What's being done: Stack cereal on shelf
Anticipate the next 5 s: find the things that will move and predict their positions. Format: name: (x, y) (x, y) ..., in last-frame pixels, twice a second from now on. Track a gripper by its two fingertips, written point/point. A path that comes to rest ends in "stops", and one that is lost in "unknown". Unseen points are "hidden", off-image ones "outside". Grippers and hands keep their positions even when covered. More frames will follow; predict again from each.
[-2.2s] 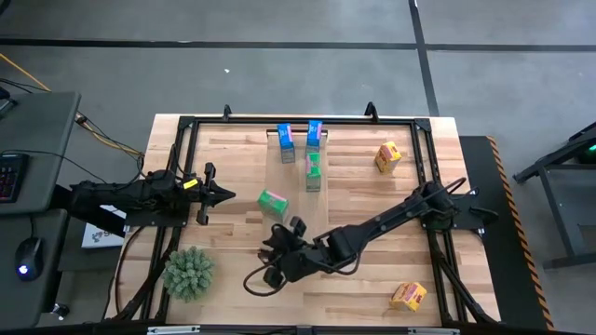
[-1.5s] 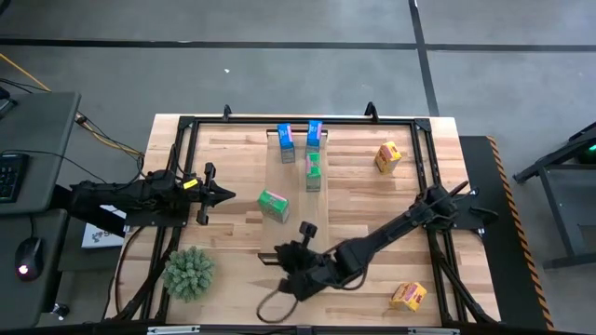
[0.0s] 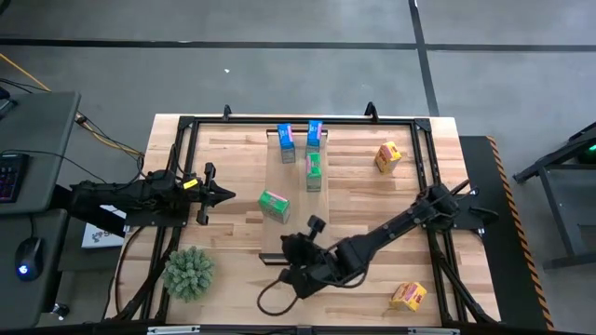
robot's left gripper: (236, 195)/(236, 195) (236, 195)/(236, 195) (236, 195)/(236, 195) (236, 195)/(236, 195) (236, 195)/(236, 195) (235, 194)/(235, 195) (225, 196)/(225, 196) (239, 227)/(239, 227) (256, 217)/(256, 217) (268, 209)/(268, 209) (267, 202)/(267, 202)
robot's right gripper: (281, 236)/(281, 236) (298, 210)/(298, 210) (288, 208)/(288, 208) (286, 216)/(286, 216) (323, 230)/(323, 230) (349, 242)/(349, 242) (357, 213)/(357, 213) (353, 202)/(353, 202) stops

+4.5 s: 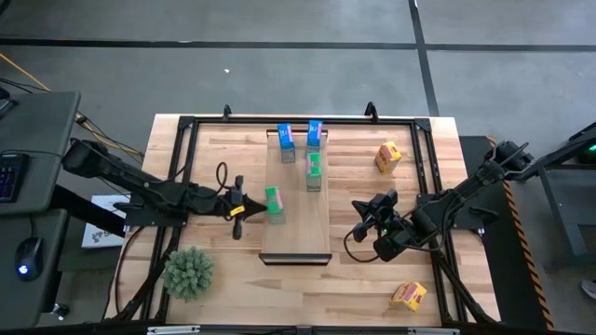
green cereal box: (275, 205) (274, 205) (274, 205) (274, 202) (276, 194) (278, 186) (279, 180) stops
robot's left gripper: (268, 209)/(268, 209) (267, 202)/(267, 202) (258, 231)/(258, 231) (278, 233)/(278, 233) (279, 218)/(279, 218) (283, 206)/(283, 206) (284, 196)/(284, 196) (273, 211)/(273, 211) (254, 215)/(254, 215) (246, 205)/(246, 205) (247, 198)/(247, 198)
robot's right gripper: (352, 202)/(352, 202) (352, 203)/(352, 203) (352, 202)/(352, 202) (352, 202)/(352, 202) (352, 203)/(352, 203) (352, 203)/(352, 203) (352, 203)/(352, 203) (351, 203)/(351, 203) (347, 176)/(350, 174) (378, 149)/(395, 145) (382, 155)/(398, 150)

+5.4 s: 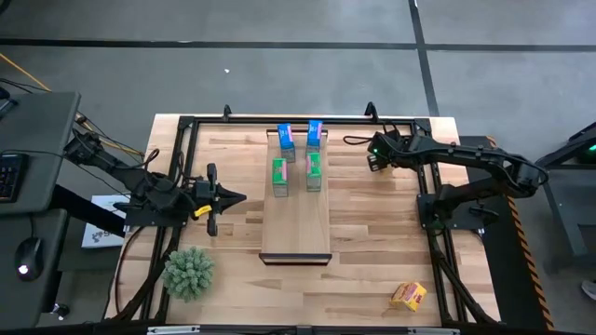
yellow cereal box: (387, 157) (383, 167) (354, 187) (325, 206) hidden hidden hidden hidden (318, 209) stops
robot's right gripper: (383, 157)/(396, 153) (377, 162)/(383, 160) (353, 210)/(358, 205) (322, 215)/(328, 208) (316, 211)/(322, 205) (311, 213)/(321, 203) (307, 208)/(318, 197) (305, 199)/(315, 185) (328, 199)/(334, 190) (356, 192)/(357, 192) (327, 206)/(327, 206)

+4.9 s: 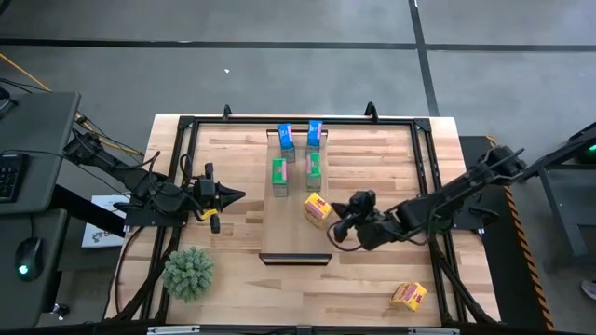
robot's right gripper: (331, 205)/(331, 205) (323, 216)/(323, 216) (324, 226)/(324, 226) (353, 274)/(353, 274) (410, 305)/(410, 305) (399, 302)/(399, 302) (402, 316)/(402, 316) (365, 310)/(365, 310) (335, 288)/(335, 287) (370, 272)/(381, 263) (408, 298)/(428, 293)

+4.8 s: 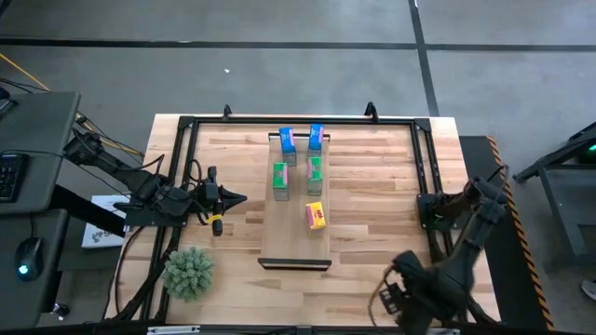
robot's right gripper: (396, 291)/(414, 282) (405, 300)/(425, 295) (402, 299)/(421, 293) (402, 308)/(411, 289) (426, 319)/(419, 296) (423, 312)/(409, 294) (425, 308)/(412, 291) (419, 301)/(406, 285) (419, 303)/(407, 286) (417, 300)/(405, 284) (413, 312)/(402, 295)

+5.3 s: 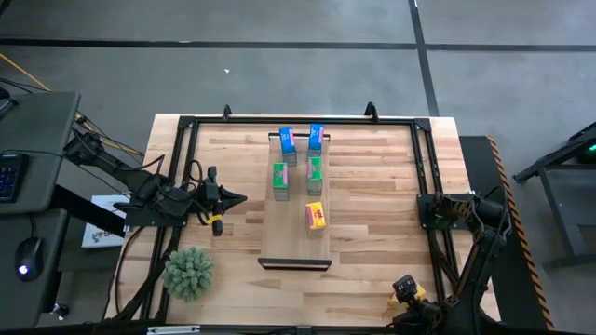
robot's right gripper: (409, 316)/(399, 297) (418, 314)/(407, 295) (425, 307)/(415, 289) (416, 303)/(410, 285) (415, 305)/(413, 285) (415, 305)/(410, 286) (409, 306)/(410, 286) (397, 298)/(401, 278) (402, 295)/(406, 275) (392, 287)/(397, 268) (404, 306)/(412, 287)

